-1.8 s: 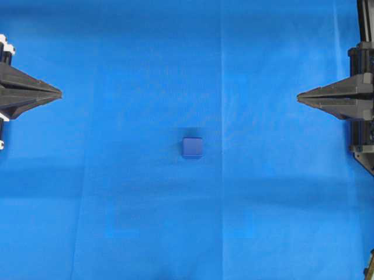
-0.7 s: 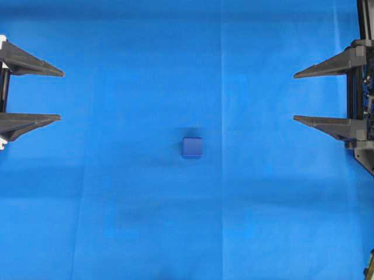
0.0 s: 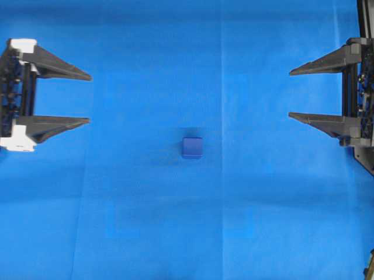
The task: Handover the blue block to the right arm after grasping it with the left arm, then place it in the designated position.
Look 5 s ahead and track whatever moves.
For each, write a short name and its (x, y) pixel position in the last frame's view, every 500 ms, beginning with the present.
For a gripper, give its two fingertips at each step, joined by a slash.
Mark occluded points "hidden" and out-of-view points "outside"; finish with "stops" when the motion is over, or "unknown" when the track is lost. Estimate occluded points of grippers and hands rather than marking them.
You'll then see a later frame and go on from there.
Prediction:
robot's left gripper: (89, 72)/(83, 125) (143, 75)/(141, 127) (207, 79)/(207, 131) (215, 88)/(215, 138) (206, 111)/(208, 156) (203, 114)/(204, 159) (203, 114)/(204, 159) (203, 114)/(204, 159) (206, 119)/(207, 162) (201, 135)/(201, 174) (198, 137)/(199, 174)
robot's right gripper: (294, 119)/(293, 67) (294, 117)/(292, 65) (292, 117)/(291, 64) (292, 116)/(291, 64) (290, 117)/(289, 65) (288, 118)/(287, 66) (288, 118)/(287, 66) (288, 118)/(287, 66) (288, 118)/(287, 66) (286, 119)/(285, 67) (285, 119)/(284, 68)

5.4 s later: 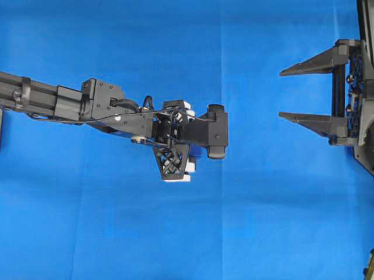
blue block: (192, 148) (194, 144) (195, 141) (196, 136) (195, 127) (195, 127) (195, 126) (183, 121) (171, 116) (160, 111) (160, 111)
robot's left gripper: (199, 141)/(199, 169) (199, 144)/(199, 165) (199, 142)/(199, 163) (204, 128)/(204, 153) (204, 118)/(203, 145) (203, 119)/(203, 146) (203, 119)/(203, 146) (204, 118)/(204, 145) (198, 110)/(197, 138) (169, 100)/(166, 130) (169, 100)/(166, 129)

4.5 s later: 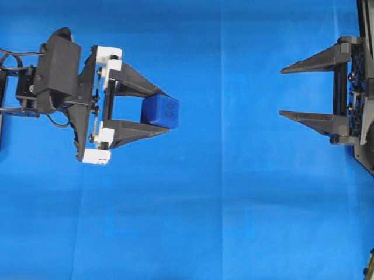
robot's right gripper: (284, 118)/(284, 66) (285, 121)/(285, 66) (286, 132)/(292, 84) (286, 143)/(295, 114) (285, 143)/(295, 116) (285, 143)/(295, 116) (283, 143)/(292, 117) (241, 142)/(240, 116) (184, 140)/(172, 114) (161, 136)/(144, 110) (160, 136)/(145, 110)

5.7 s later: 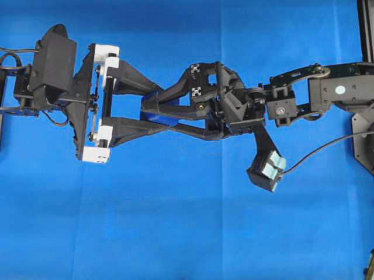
blue block: (160, 108) (160, 109) (162, 110) (179, 108) (211, 104) (227, 104) (230, 104) (233, 100) (235, 97) (236, 96) (239, 97)
robot's left gripper: (168, 98)/(166, 128) (168, 96)/(165, 134) (169, 91)/(164, 145) (166, 90)/(161, 145) (159, 90)/(153, 144) stops
robot's right gripper: (158, 127)/(148, 110) (158, 126)/(148, 109) (158, 126)/(148, 109) (181, 122)/(172, 106) (221, 117)/(216, 100) (221, 119)/(216, 99) (223, 123)/(219, 92) (228, 116)/(226, 86) stops

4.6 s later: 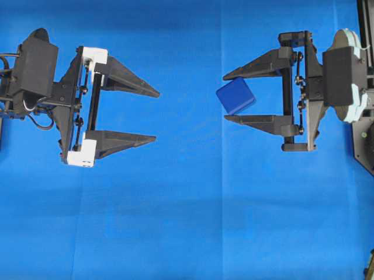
blue block: (236, 96) (239, 97) (242, 102) (245, 107) (241, 116) (204, 141) (190, 145) (177, 150) (184, 149) (191, 148) (193, 148)
robot's right gripper: (228, 115)/(227, 85) (230, 115)/(230, 85) (242, 126)/(243, 98) (242, 125)/(243, 98) (234, 132)/(235, 105) (197, 159)/(195, 135) (174, 164)/(172, 143) (170, 167)/(169, 147) (170, 167)/(169, 146) (170, 174)/(169, 138) (170, 171)/(170, 132)

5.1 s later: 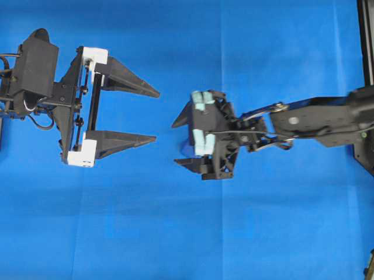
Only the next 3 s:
robot's right gripper: (172, 168)/(172, 127) (197, 139)/(201, 92) (222, 131)/(225, 81) (225, 132)/(224, 81) (240, 134)/(235, 84) stops

